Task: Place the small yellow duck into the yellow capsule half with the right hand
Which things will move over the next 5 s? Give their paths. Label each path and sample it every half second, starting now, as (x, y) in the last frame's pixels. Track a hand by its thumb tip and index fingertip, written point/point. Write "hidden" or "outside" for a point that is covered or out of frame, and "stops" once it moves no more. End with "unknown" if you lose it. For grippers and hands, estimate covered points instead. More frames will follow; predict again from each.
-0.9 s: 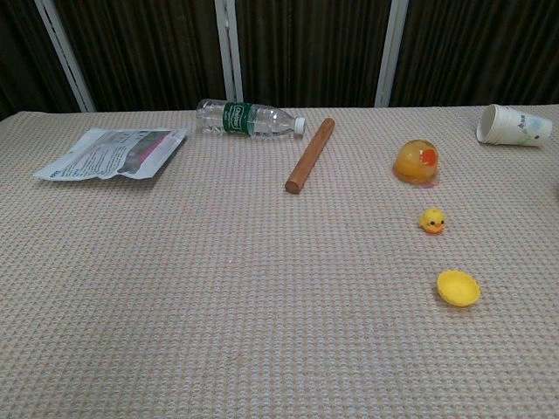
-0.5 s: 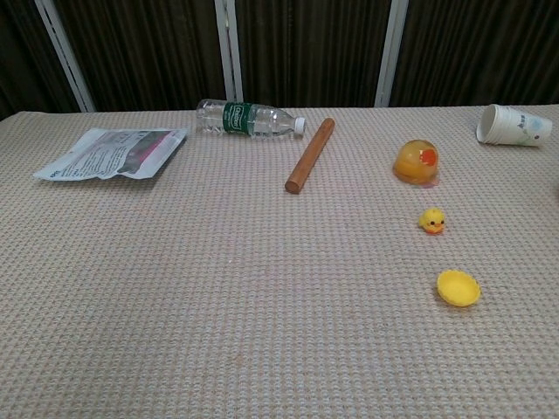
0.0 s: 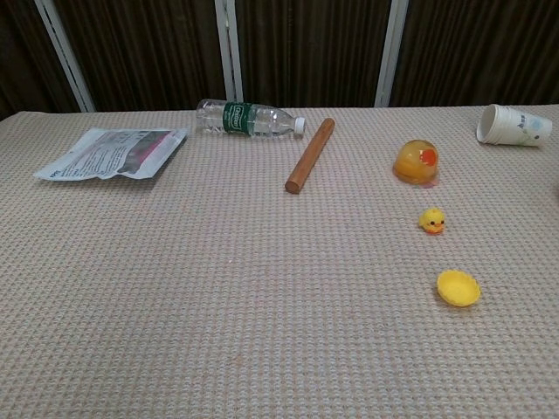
small yellow duck: (431, 221) (431, 221) (431, 221) (431, 221) (431, 221) (430, 221) (428, 223) (450, 210) (501, 227) (499, 256) (473, 278)
right robot hand: outside outside (473, 243)/(448, 169) (443, 244)/(425, 193) (444, 239)/(430, 202) (440, 235)/(432, 206) (437, 236)/(431, 209) (459, 225)/(453, 195) (512, 244)/(505, 210) (508, 275)/(502, 238) (483, 297)/(476, 261)

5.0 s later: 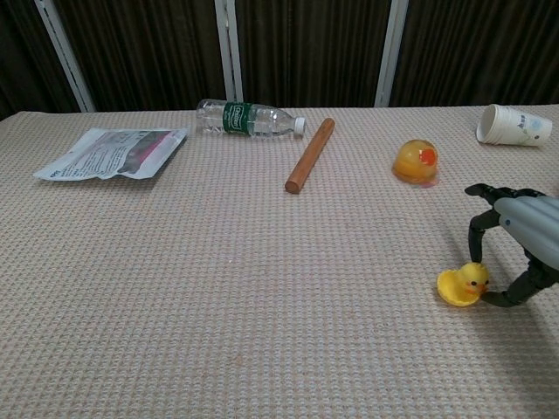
small yellow duck: (473, 278) (475, 279) (471, 279) (459, 280) (451, 278) (452, 278) (449, 282) (448, 280) (453, 284) stops
right robot hand: (483, 297)/(476, 261) (485, 297)/(478, 262) (481, 298)/(474, 262) (469, 298)/(461, 262) (460, 296)/(452, 261) (461, 295)/(453, 260) (459, 301)/(451, 265) (459, 297)/(447, 262) (470, 292)/(456, 255) (490, 289)/(459, 229) outside

